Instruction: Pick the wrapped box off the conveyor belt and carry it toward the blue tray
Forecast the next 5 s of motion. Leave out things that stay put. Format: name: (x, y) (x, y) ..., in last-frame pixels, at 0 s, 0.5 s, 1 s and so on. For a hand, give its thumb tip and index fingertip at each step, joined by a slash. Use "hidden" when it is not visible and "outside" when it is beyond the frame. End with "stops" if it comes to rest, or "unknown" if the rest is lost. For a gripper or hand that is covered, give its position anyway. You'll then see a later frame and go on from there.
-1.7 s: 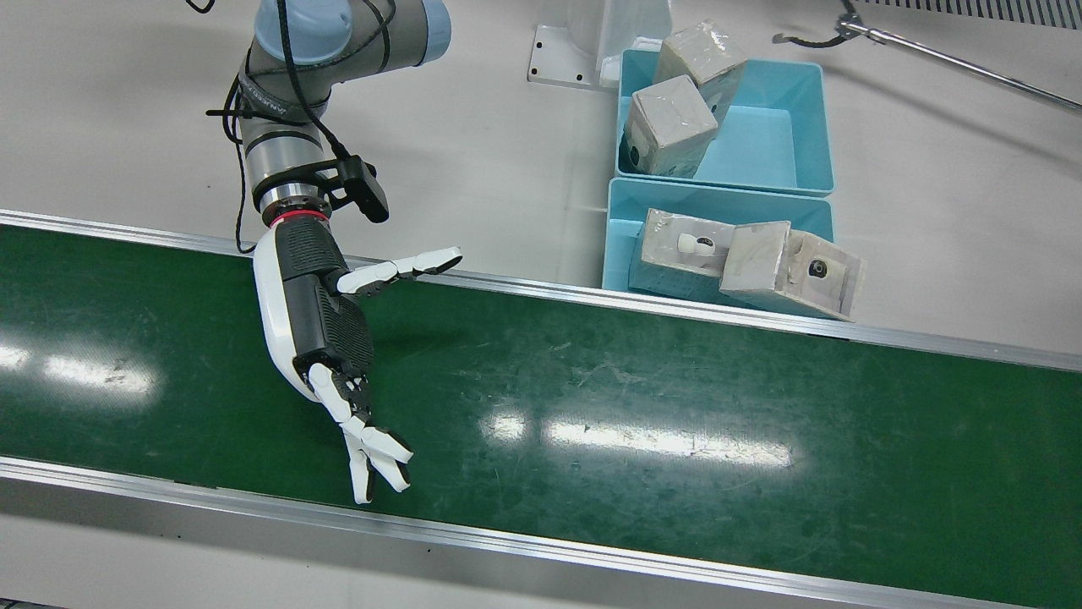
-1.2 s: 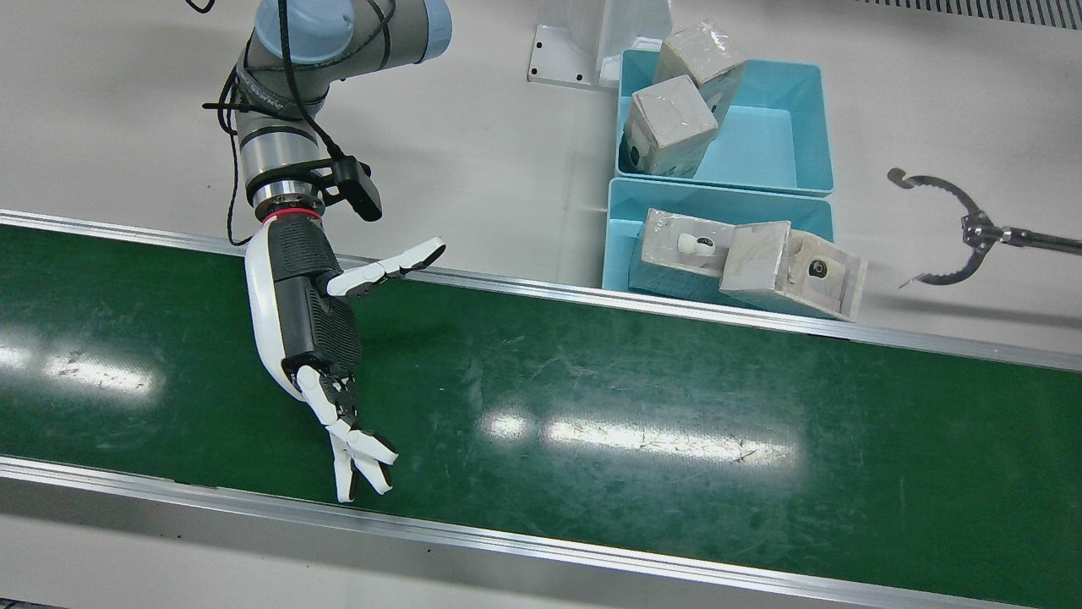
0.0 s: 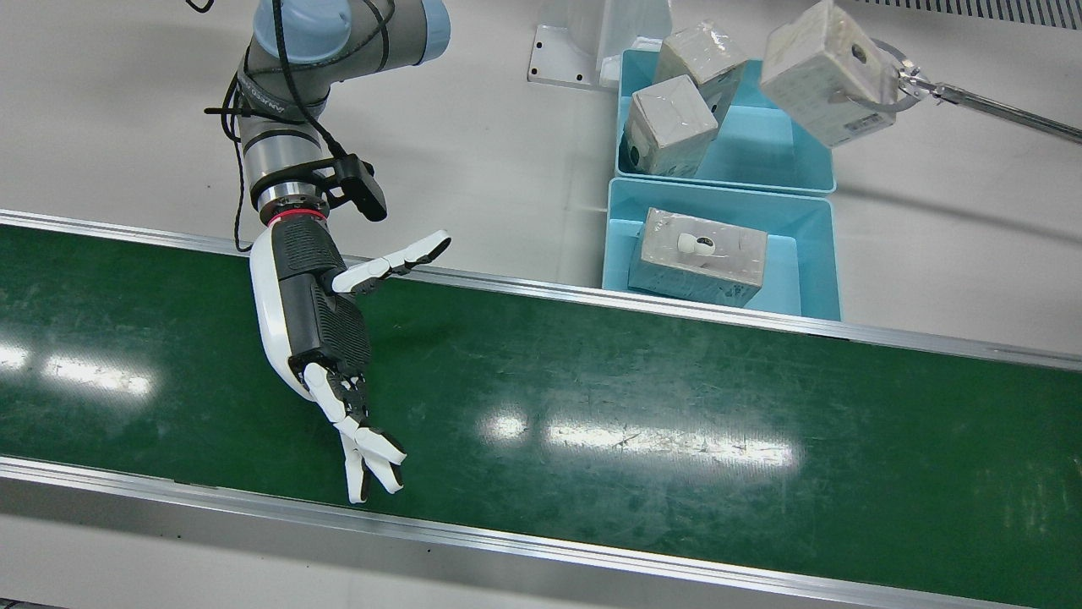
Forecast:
large plastic-wrapped box: hidden hidden hidden (1049, 465) (1000, 456) (946, 448) (889, 440) (832, 432) (773, 423) (713, 413) (654, 405)
wrapped white box with dark hole: (828, 74) (803, 99) (777, 124) (753, 146) (773, 119) (773, 119) (763, 133) (753, 147) (765, 142) (785, 129) (782, 134)
metal reacher claw tool: (955, 95) (941, 109) (927, 123) (914, 136) (927, 116) (924, 118) (913, 130) (902, 142) (913, 143) (932, 141) (936, 150)
five-fingered robot hand: (450, 237)/(406, 457) (449, 237)/(405, 457) (447, 238)/(403, 458) (446, 239)/(402, 458) (446, 239)/(401, 458) (446, 238)/(400, 459) (444, 238)/(399, 459) (443, 237)/(398, 460) (442, 248)/(395, 465) (441, 263)/(392, 472) (451, 303)/(403, 465)

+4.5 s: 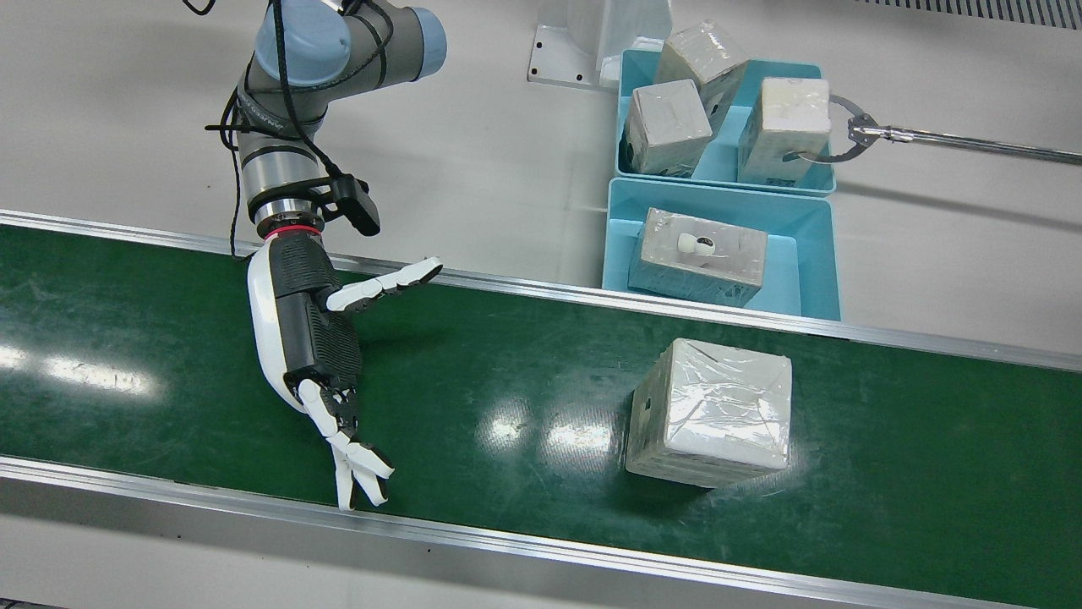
large plastic-wrapped box: (710, 413) (651, 404) (589, 396) (526, 387) (463, 378) (425, 370) (460, 336) (568, 278) (669, 223) (734, 193) (798, 163)
wrapped white box with dark hole: (786, 129) (782, 134) (767, 136) (749, 136) (731, 137) (729, 137) (727, 138) (724, 139) (722, 140) hidden hidden
metal reacher claw tool: (933, 140) (936, 150) (932, 154) (926, 155) (920, 157) (923, 133) (921, 110) (914, 93) (908, 77) stops
five-fingered robot hand: (441, 264)/(392, 472) (451, 305)/(404, 465) (455, 306)/(406, 464) (457, 298)/(407, 464) (460, 290)/(407, 464) (443, 297)/(414, 443) (482, 270)/(469, 406) (582, 208)/(574, 355) (677, 150)/(674, 306) (736, 119)/(746, 265) (794, 88)/(818, 223)

